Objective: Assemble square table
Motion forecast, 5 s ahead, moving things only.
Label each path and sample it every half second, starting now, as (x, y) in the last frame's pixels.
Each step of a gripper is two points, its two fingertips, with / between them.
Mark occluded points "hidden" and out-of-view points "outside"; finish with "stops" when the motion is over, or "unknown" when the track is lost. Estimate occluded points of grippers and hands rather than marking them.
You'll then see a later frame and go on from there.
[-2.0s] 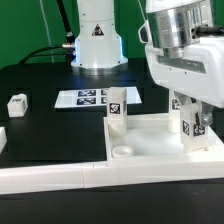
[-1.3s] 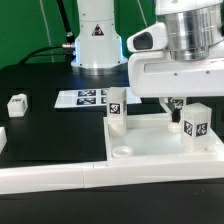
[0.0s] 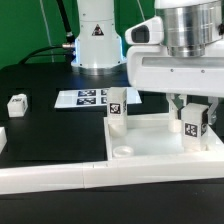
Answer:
white table leg: (195, 128) (195, 129) (198, 129) (195, 129) (196, 129) (196, 129) (196, 129) (197, 129) (194, 129) (190, 129) (189, 129)
white square tabletop: (159, 137) (159, 137) (159, 137) (158, 138) (158, 138) (158, 137) (159, 137) (159, 137) (156, 136) (154, 136) (153, 136)
gripper: (188, 119)/(206, 122) (191, 118)/(201, 123) (203, 118)/(199, 125) (202, 118)/(200, 126) (190, 118)/(216, 128) (183, 120)/(220, 125) (193, 120)/(206, 125) (201, 120)/(201, 127) (196, 120)/(193, 127) (178, 97)/(176, 108) (170, 86)/(168, 96)

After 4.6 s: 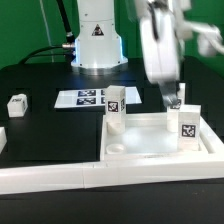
gripper: (171, 87)/(169, 98) (169, 86)/(168, 96) (111, 74)/(118, 78) (101, 78)/(121, 79) (24, 94)/(55, 93) (6, 96)/(40, 94) outside/(15, 102) outside/(21, 103) outside/(27, 106) (5, 110)/(33, 106) (11, 109)/(26, 107)

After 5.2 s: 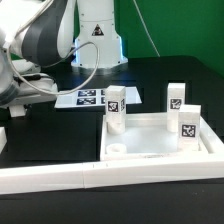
white table leg: (19, 105) (19, 105) (25, 76) (29, 74) (56, 60) (88, 76) (109, 84) (115, 104) (118, 116) (118, 120) (115, 122)
gripper: (12, 109)/(25, 107) (13, 107)/(25, 105) (14, 83)/(28, 79) (35, 66)/(51, 64) (52, 55)/(71, 54) (76, 69)/(95, 68) (103, 75)/(123, 75) (101, 99)/(120, 99) (112, 108)/(132, 107) (108, 113)/(127, 113) (108, 122)/(127, 122)

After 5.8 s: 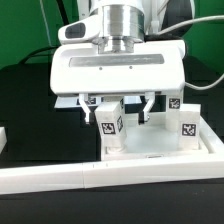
white table leg: (189, 128) (189, 128) (189, 128) (190, 127) (193, 127) (195, 128) stops
white table leg: (111, 126) (111, 126) (113, 127) (117, 127) (119, 127) (120, 128) (119, 128) stops
white square tabletop: (152, 136) (152, 136) (152, 136) (153, 136) (155, 136) (156, 137) (158, 137) stops
gripper: (97, 124)/(137, 123) (95, 124)/(138, 124) (86, 116)/(128, 110) (107, 126)/(149, 118) (113, 123)/(134, 121) (115, 123)/(127, 127) (117, 123)/(123, 129) (109, 122)/(143, 125) (101, 127)/(144, 121) (112, 125)/(130, 124) (115, 124)/(121, 128)

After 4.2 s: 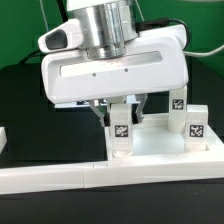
white table leg: (121, 129) (119, 129) (119, 129) (119, 129) (119, 129) (116, 128) (119, 129) (120, 130) (121, 130) stops
gripper: (107, 126)/(138, 123) (112, 124)/(126, 126) (114, 123)/(122, 128) (102, 123)/(138, 123) (92, 128)/(135, 120) (105, 126)/(124, 124) (112, 124)/(125, 127) (116, 123)/(119, 129) (102, 126)/(133, 128) (106, 130)/(147, 124) (113, 129)/(132, 127)

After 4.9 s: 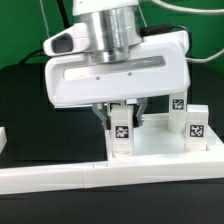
gripper: (113, 129)/(132, 127) (116, 128)/(129, 131) (121, 127)/(125, 134) (109, 125)/(134, 132) (101, 129)/(142, 126) (108, 128)/(132, 128) (116, 126)/(125, 131) (121, 127)/(121, 135) (108, 126)/(133, 134) (103, 131)/(144, 133) (117, 131)/(132, 134)

